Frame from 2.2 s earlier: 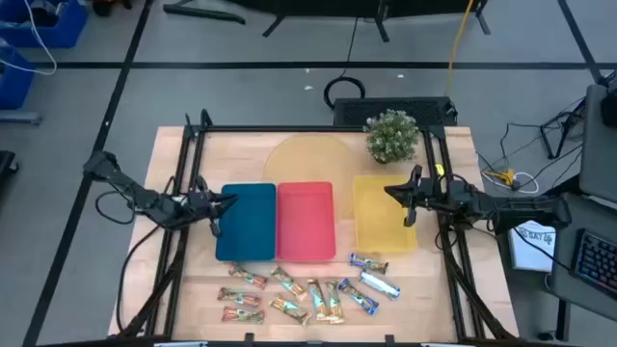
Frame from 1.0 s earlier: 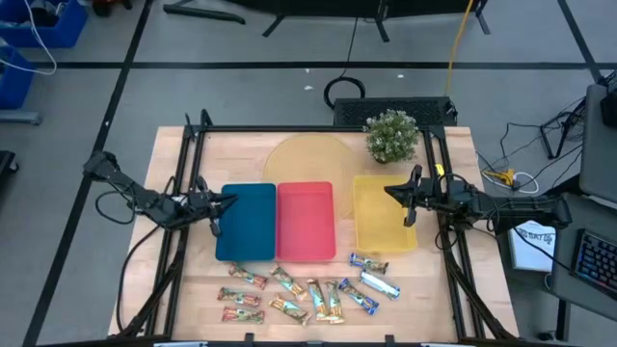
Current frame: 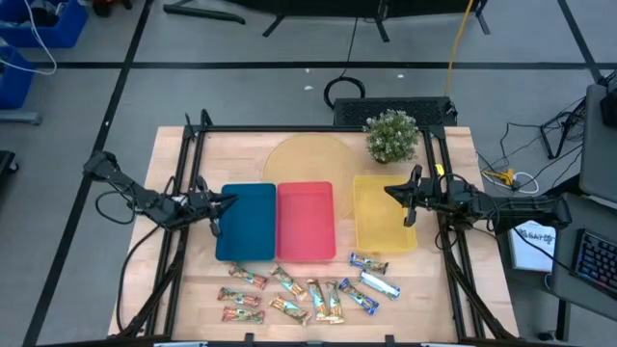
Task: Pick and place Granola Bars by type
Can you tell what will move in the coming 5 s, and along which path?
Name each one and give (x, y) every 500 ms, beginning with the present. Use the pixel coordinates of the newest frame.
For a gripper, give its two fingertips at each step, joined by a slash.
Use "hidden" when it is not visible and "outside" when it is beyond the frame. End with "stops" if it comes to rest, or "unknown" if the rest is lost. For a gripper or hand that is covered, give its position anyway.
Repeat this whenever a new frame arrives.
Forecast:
robot's left gripper: (238, 195)/(239, 198) (238, 195)/(239, 198) (238, 195)/(239, 198) (238, 195)/(239, 198) (238, 195)/(239, 198) (238, 195)/(239, 198) (238, 195)/(239, 198) (238, 195)/(239, 198) (238, 195)/(239, 198) (240, 204)/(241, 208) (245, 232)/(244, 235)

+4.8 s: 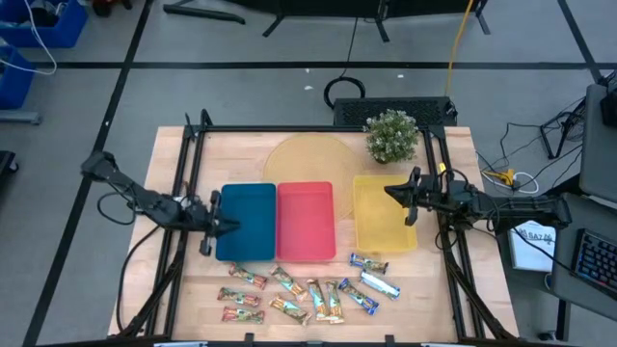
orange granola bar: (335, 302) (335, 302) (335, 302) (335, 302) (335, 302) (335, 302) hidden hidden (329, 302) (328, 299) (323, 280)
robot's right gripper: (383, 189)/(383, 189) (386, 182)/(386, 182) (392, 187)/(392, 187) (350, 220)/(350, 220) (319, 259)/(319, 259) (310, 265)/(310, 265) (326, 276)/(326, 276) (323, 308)/(314, 303) (339, 299)/(328, 297) (335, 296)/(325, 294) (333, 299)/(329, 295)

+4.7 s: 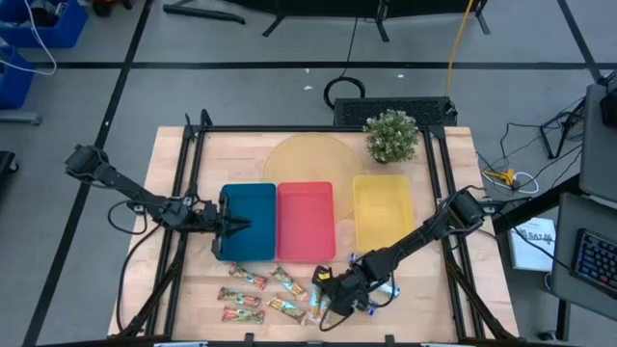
orange granola bar: (328, 298) (320, 268) (311, 238) (303, 218) (295, 214) (291, 210) (304, 206) (323, 207) (324, 212) stops
robot's left gripper: (252, 223)/(251, 226) (252, 224)/(251, 228) (252, 219)/(252, 223) (252, 218)/(252, 222) (251, 212)/(252, 216) (251, 213)/(252, 216) (251, 213)/(252, 216) (250, 210)/(250, 214) stops
robot's right gripper: (333, 297)/(325, 292) (334, 300)/(332, 298) (319, 291)/(318, 288) (308, 219)/(309, 217) (295, 213)/(296, 213) (289, 211)/(290, 211) (298, 217)/(299, 217) (323, 210)/(324, 209) (324, 215)/(327, 214) (312, 211)/(319, 207) (330, 223)/(330, 219)

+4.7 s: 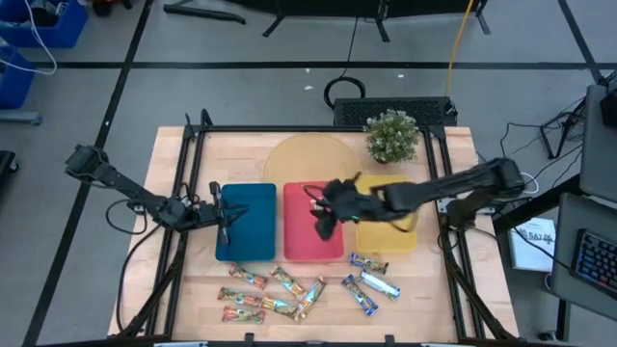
orange granola bar: (281, 307) (281, 307) (281, 307) (281, 307) (281, 307) (281, 307) (281, 307) (282, 306) (283, 304) (292, 278) (310, 214)
robot's left gripper: (250, 206)/(250, 209) (249, 206)/(249, 209) (248, 201)/(249, 204) (273, 224)/(273, 227) (286, 277)/(285, 281) (273, 296)/(270, 312) (277, 296)/(273, 312) (275, 293)/(273, 304) (275, 302)/(274, 306) (292, 273)/(291, 275) (304, 210)/(303, 211)
robot's right gripper: (311, 211)/(316, 204) (347, 230)/(347, 229) (367, 207)/(367, 207) (371, 219)/(371, 219) stops

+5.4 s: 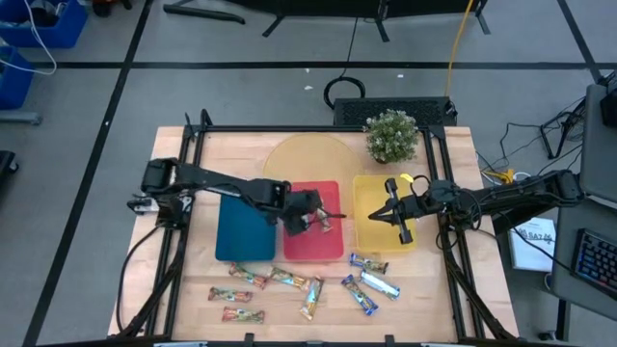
orange granola bar: (288, 279) (288, 279) (288, 279) (288, 279) (288, 279) (289, 278) (291, 278) (296, 282) (304, 259) (311, 229) (313, 220)
robot's left gripper: (305, 210)/(301, 211) (318, 208)/(314, 209) (290, 220)/(289, 225) (285, 247)/(284, 254) (289, 263)/(283, 280) (287, 266)/(282, 284) (288, 270)/(283, 285) (288, 281)/(285, 289) (298, 269)/(296, 276) (302, 204)/(299, 209) (308, 204)/(304, 206)

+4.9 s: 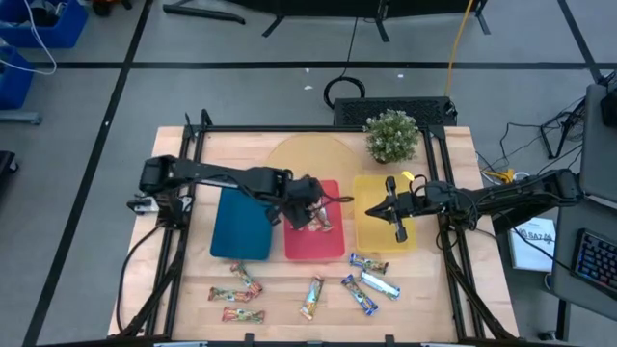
robot's left gripper: (308, 205)/(303, 207) (311, 206)/(306, 207) (310, 213)/(304, 214) (314, 204)/(304, 207) (277, 211)/(277, 211) (262, 215)/(262, 216) (261, 209)/(261, 210) (261, 210)/(261, 213) (261, 211)/(261, 214) (261, 213)/(261, 216) (259, 220)/(259, 223)
robot's right gripper: (364, 212)/(364, 212) (364, 211)/(364, 211) (364, 211)/(364, 211) (364, 211)/(364, 211) (365, 205)/(365, 205) (366, 209)/(366, 209) (354, 202)/(354, 202) (305, 256)/(305, 256) (306, 289)/(306, 289) (306, 299)/(302, 296) (313, 312)/(304, 306)

